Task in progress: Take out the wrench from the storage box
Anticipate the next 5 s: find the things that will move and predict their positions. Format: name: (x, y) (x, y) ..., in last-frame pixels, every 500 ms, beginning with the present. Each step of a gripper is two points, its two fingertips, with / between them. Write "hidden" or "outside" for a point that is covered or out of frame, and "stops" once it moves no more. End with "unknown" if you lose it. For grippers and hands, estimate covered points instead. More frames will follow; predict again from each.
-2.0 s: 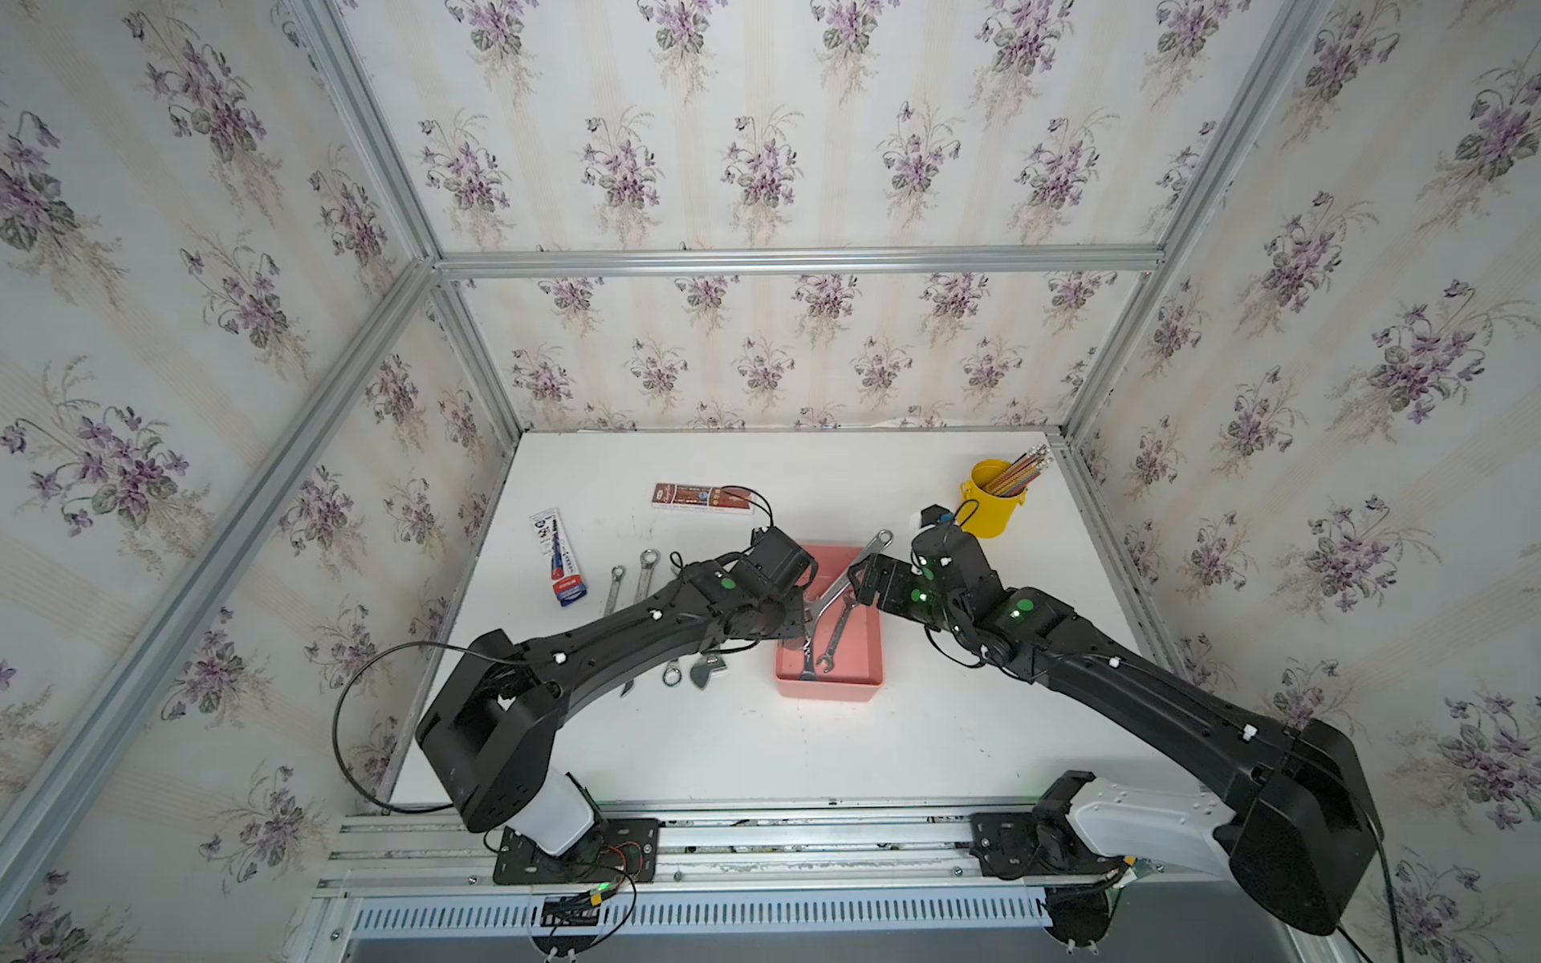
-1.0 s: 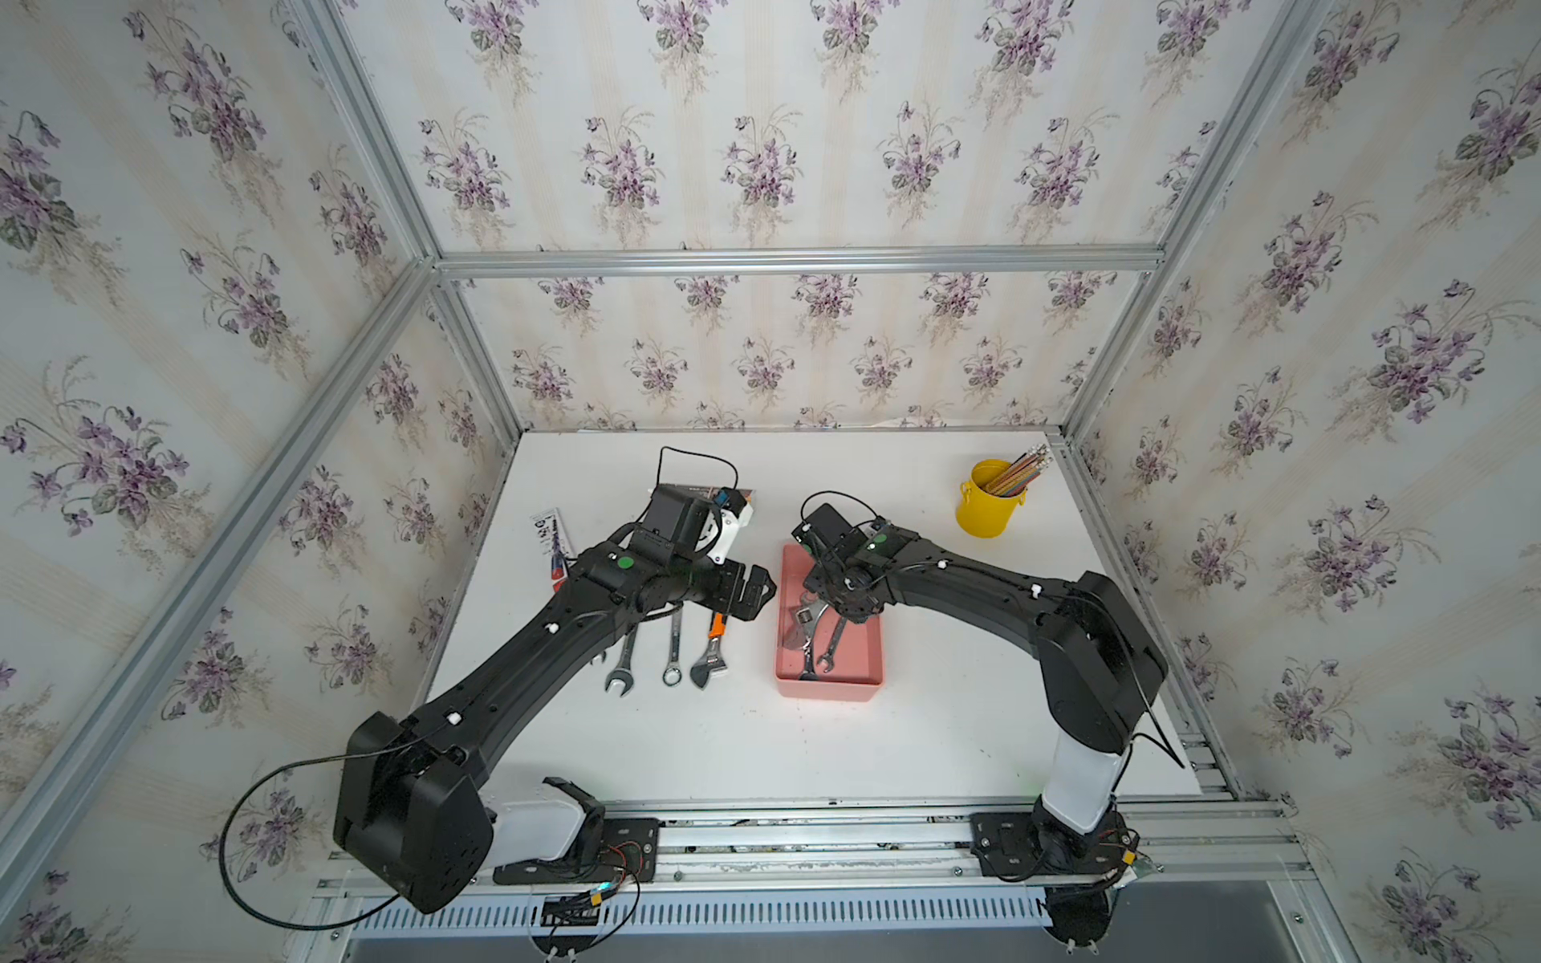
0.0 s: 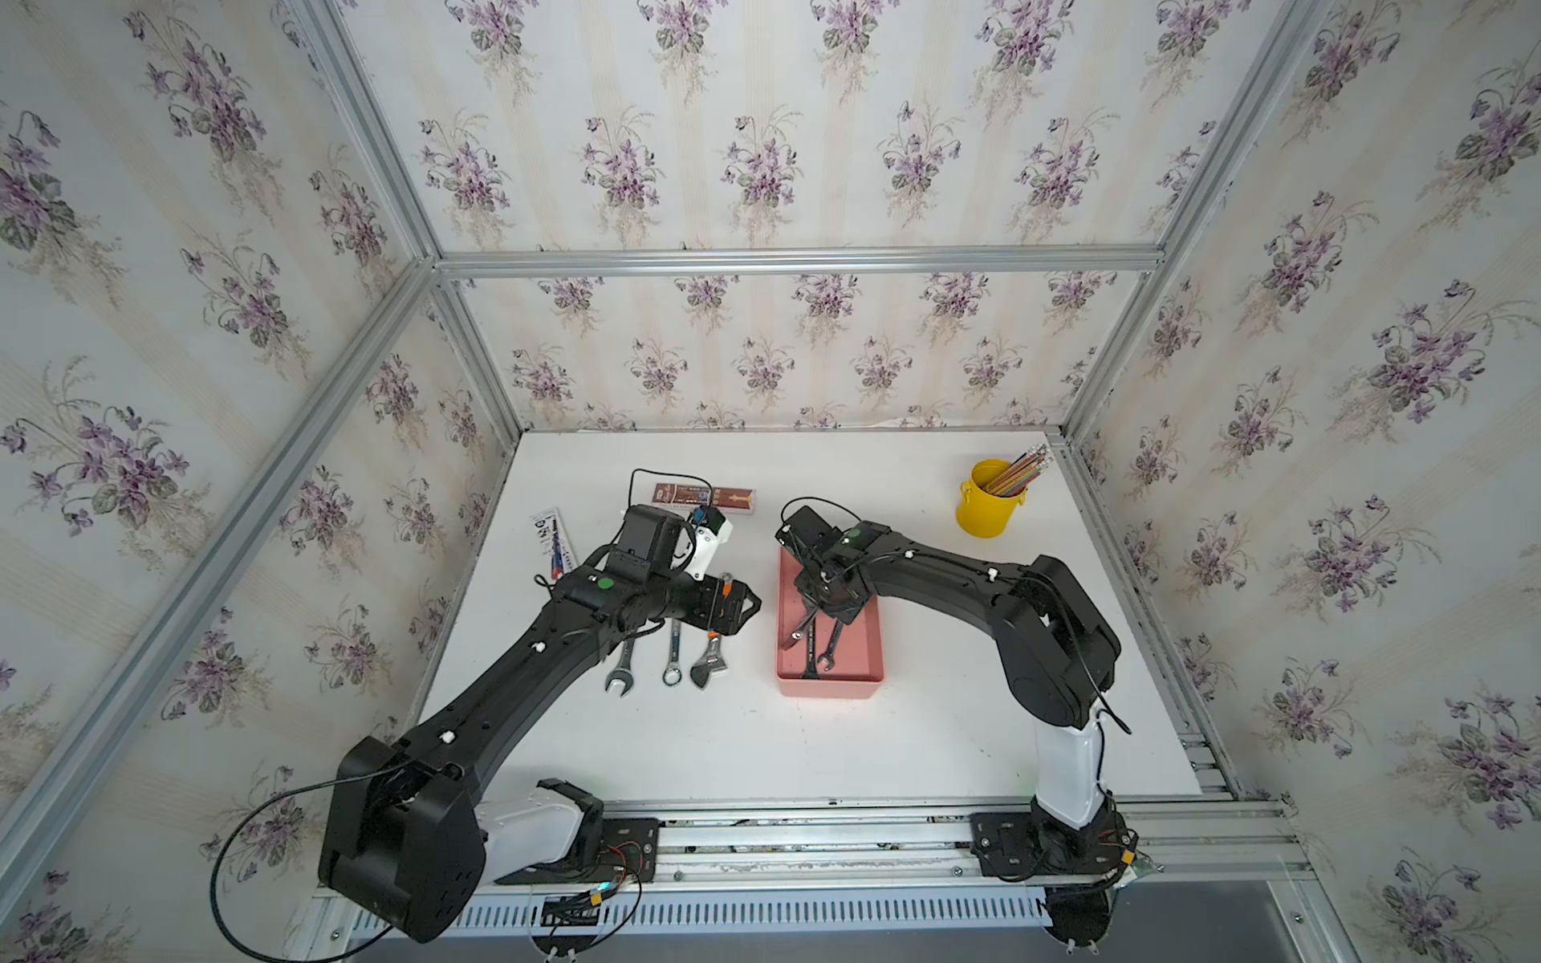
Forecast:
large silver adjustable wrench: (831, 595) (831, 592) (881, 578) (947, 609) (933, 623) (921, 618) stops
robot's right gripper: (824, 594)/(831, 600) (828, 587)/(833, 591) (873, 562)/(879, 565) (940, 607)/(946, 608) (921, 622)/(927, 623) (909, 619)/(914, 619) (905, 617)/(910, 618) (905, 616)/(916, 618) (911, 613)/(924, 617) (896, 570)/(919, 575) (827, 596)/(853, 604)

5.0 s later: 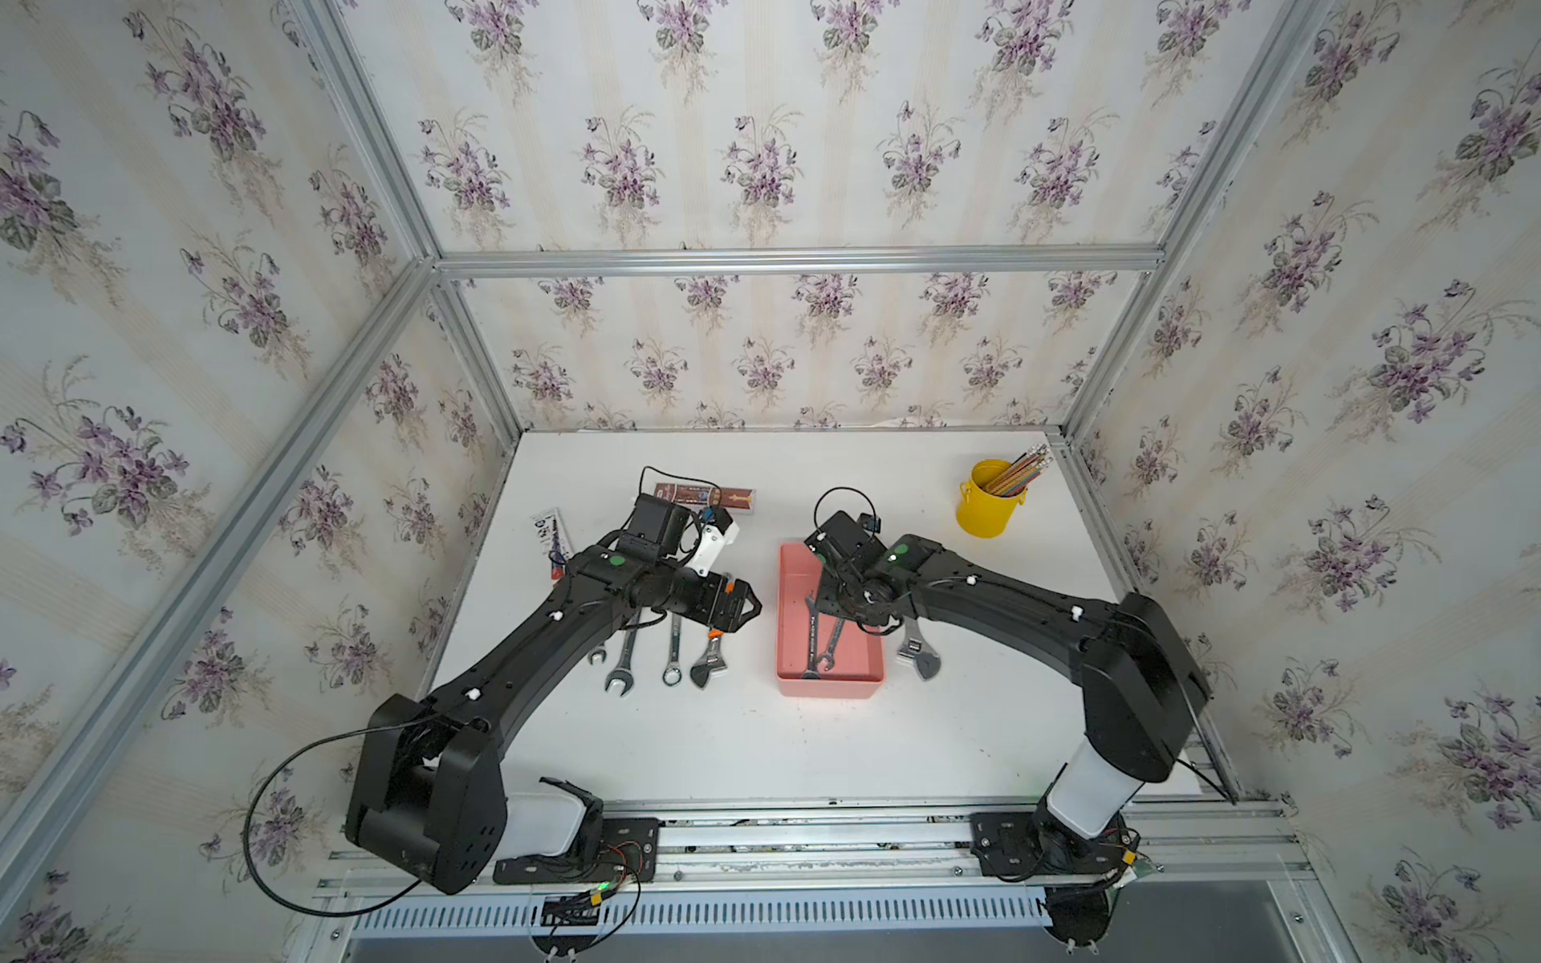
robot's right gripper: (827, 596)/(853, 604) (832, 617)/(851, 623) (838, 618)/(845, 620) (836, 605)/(839, 606) (828, 616)/(843, 620) (822, 632)/(838, 635) (820, 625)/(826, 627) (829, 632)/(836, 633) (831, 631)/(844, 632) (828, 645)/(844, 645) (831, 649)/(840, 649)

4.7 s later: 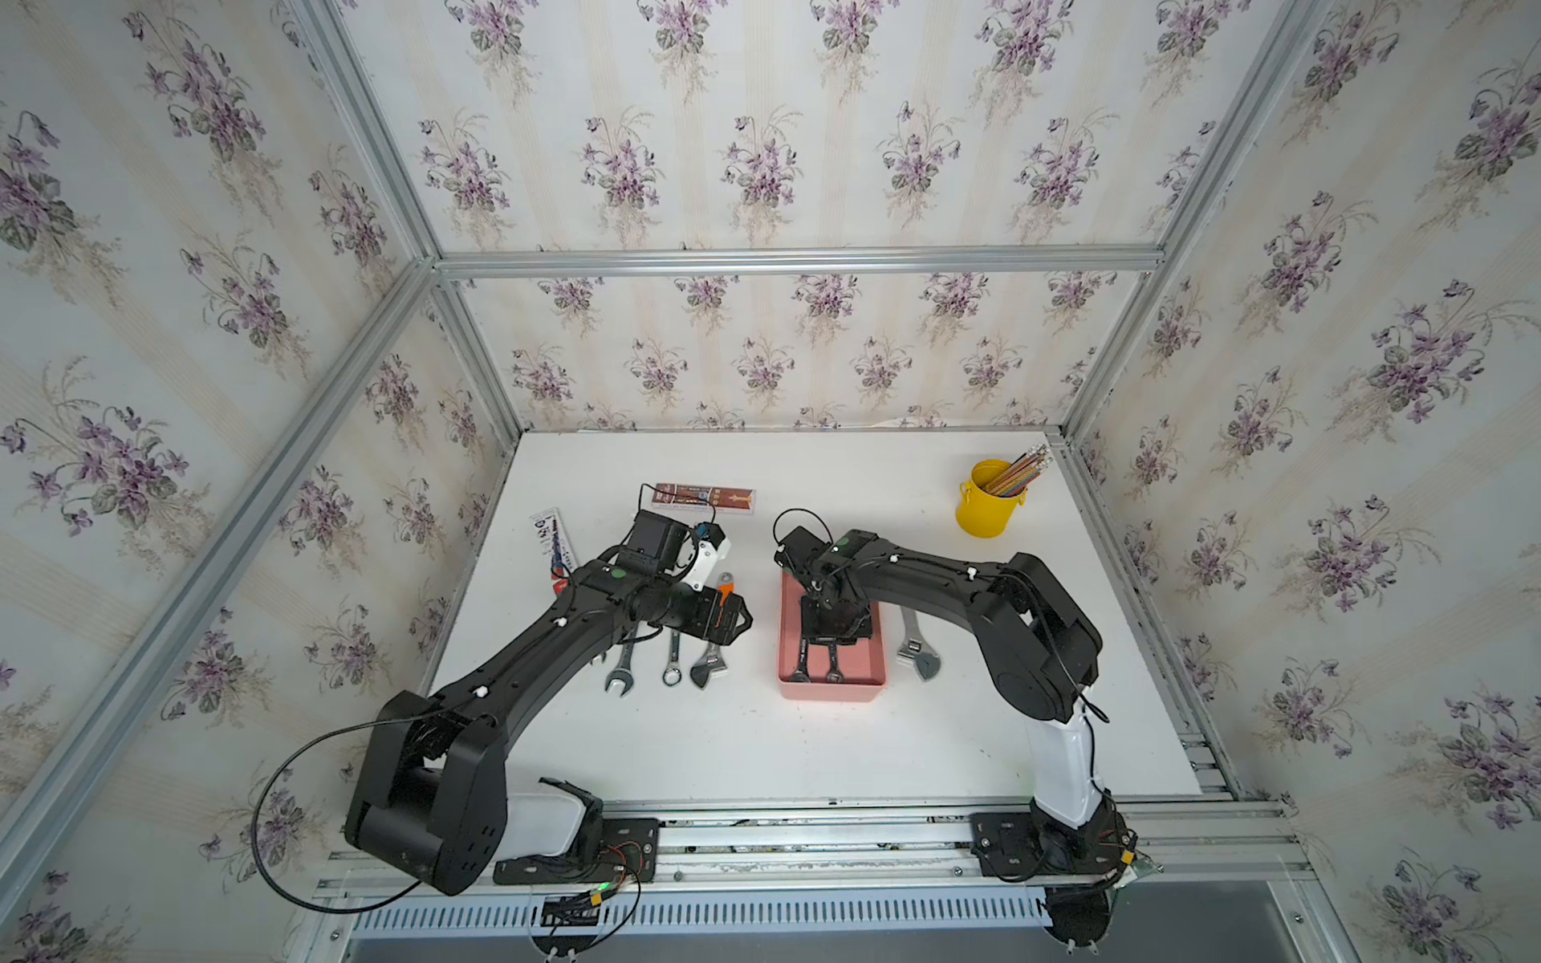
small silver open-end wrench: (831, 640) (831, 634) (833, 623) (856, 603) (920, 605) (954, 615) stops
robot's left gripper: (701, 607)/(750, 623) (702, 610)/(750, 624) (704, 605)/(752, 619) (721, 592)/(768, 603) (750, 579)/(797, 592) (757, 575)/(804, 589) (754, 583)/(801, 597) (746, 583)/(793, 598) (713, 593)/(762, 606) (695, 606)/(745, 618) (692, 608)/(743, 620)
robot's right gripper: (831, 649)/(841, 649) (830, 643)/(839, 644) (832, 621)/(841, 621) (846, 590)/(855, 591) (924, 592)/(933, 592) (957, 615)/(966, 615) (946, 620)/(954, 621) (926, 574)/(943, 576) (809, 603)/(831, 606) (800, 625)/(822, 629) (800, 633)/(821, 635)

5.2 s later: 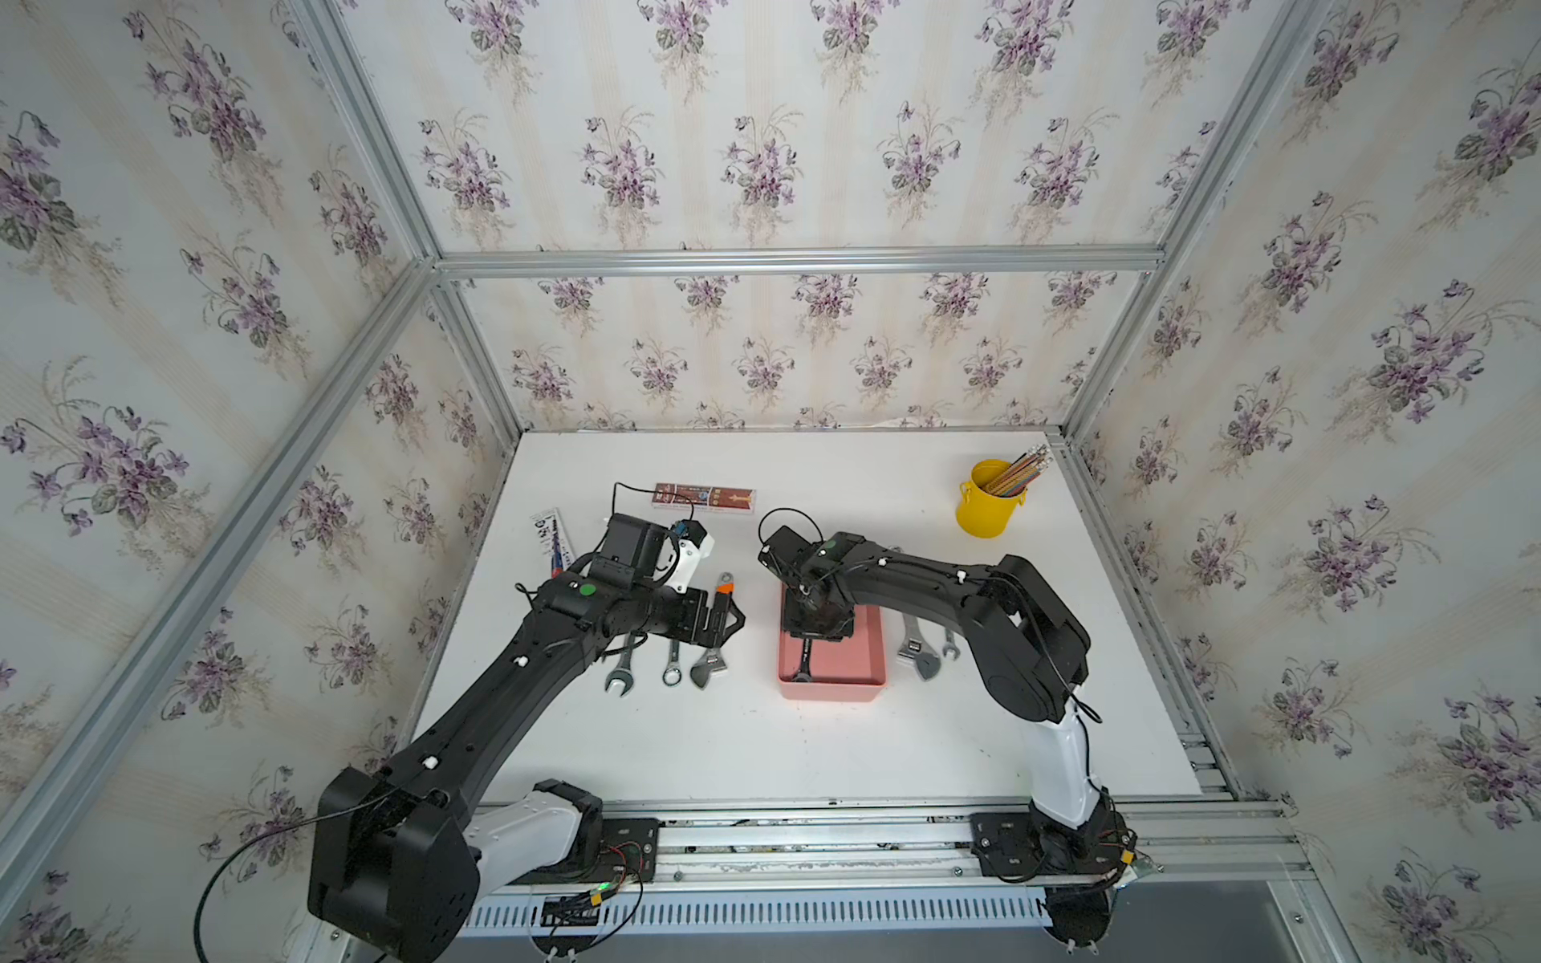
darker steel open-end wrench: (807, 636) (819, 640) (818, 640) (818, 640) (823, 638) (824, 638) (824, 638) (819, 632) (832, 627) (874, 611) (939, 607)
robot's left gripper: (692, 609)/(742, 621) (690, 610)/(740, 622) (682, 612)/(732, 623) (683, 610)/(732, 621) (703, 594)/(751, 602) (706, 594)/(754, 603) (703, 598)/(752, 607) (703, 601)/(751, 609) (707, 597)/(755, 604) (730, 592)/(777, 602) (775, 584)/(822, 595)
robot's right gripper: (806, 632)/(826, 634) (816, 637)/(836, 640) (821, 641)/(827, 642) (814, 613)/(822, 614) (844, 601)/(849, 602) (818, 621)/(839, 623) (821, 637)/(837, 638) (819, 630)/(828, 630) (830, 616)/(839, 617) (855, 581)/(865, 581) (950, 594)/(961, 595)

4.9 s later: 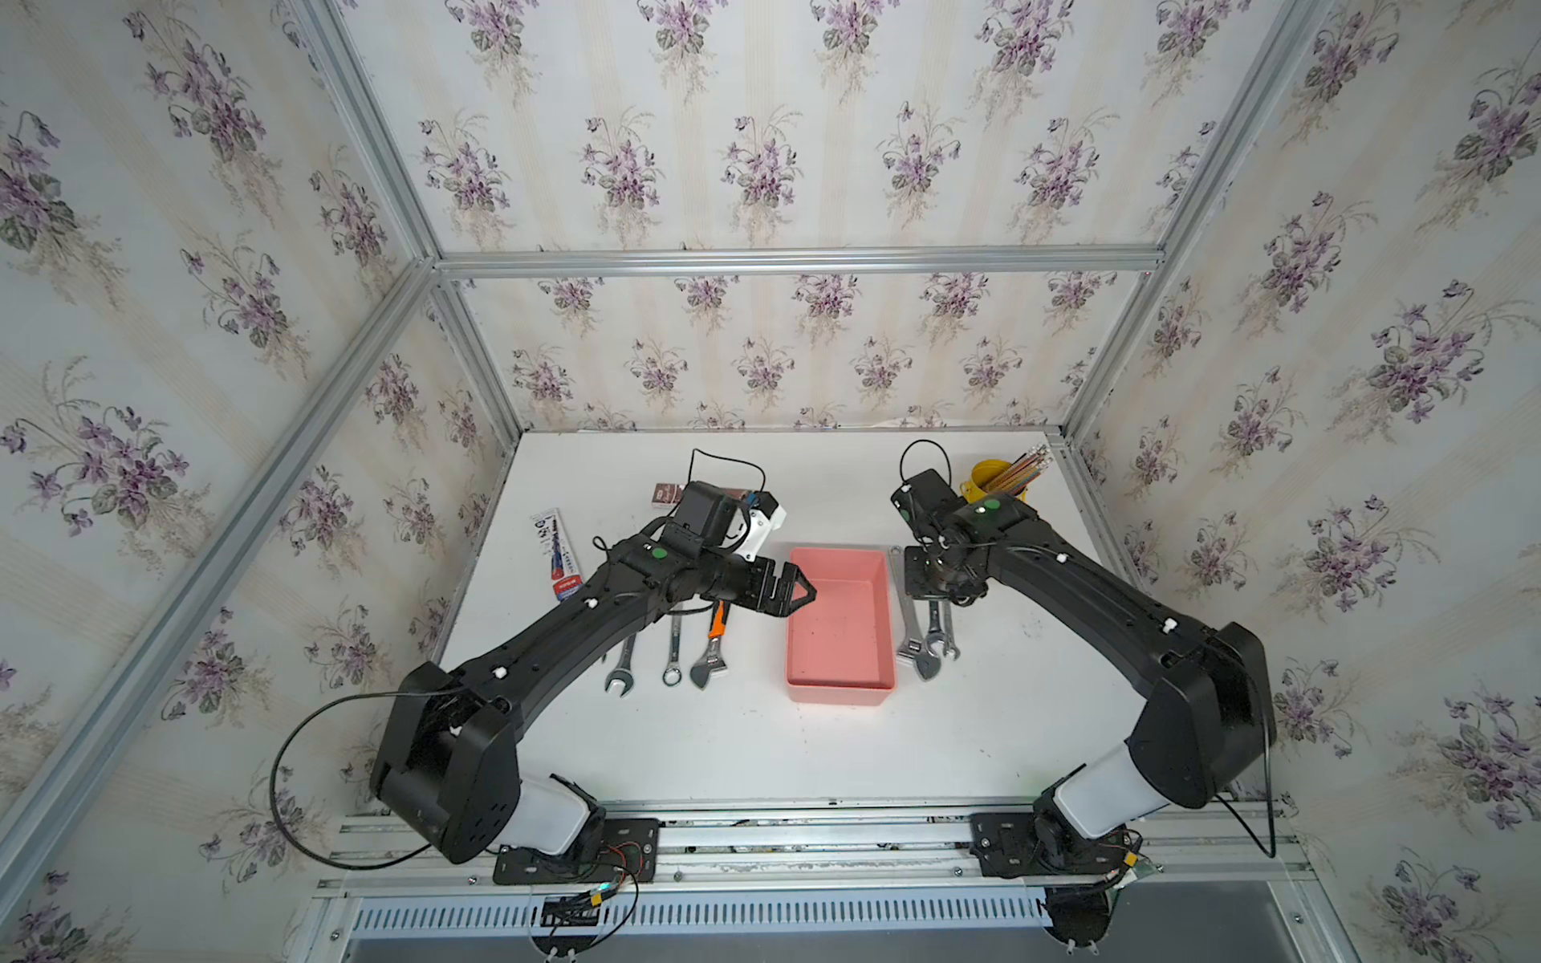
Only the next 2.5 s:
darker steel open-end wrench: (932, 604) (970, 617) stops
robot's left gripper: (768, 583)/(814, 595) (784, 581)/(831, 593) (778, 584)/(825, 597) (724, 561)/(774, 571) (591, 571)/(649, 573) (571, 569)/(629, 567)
robot's right gripper: (930, 588)/(940, 588) (985, 614)/(995, 614) (973, 611)/(983, 611) (971, 564)/(1004, 567) (1008, 548)/(1067, 567) (1012, 548)/(1073, 563)

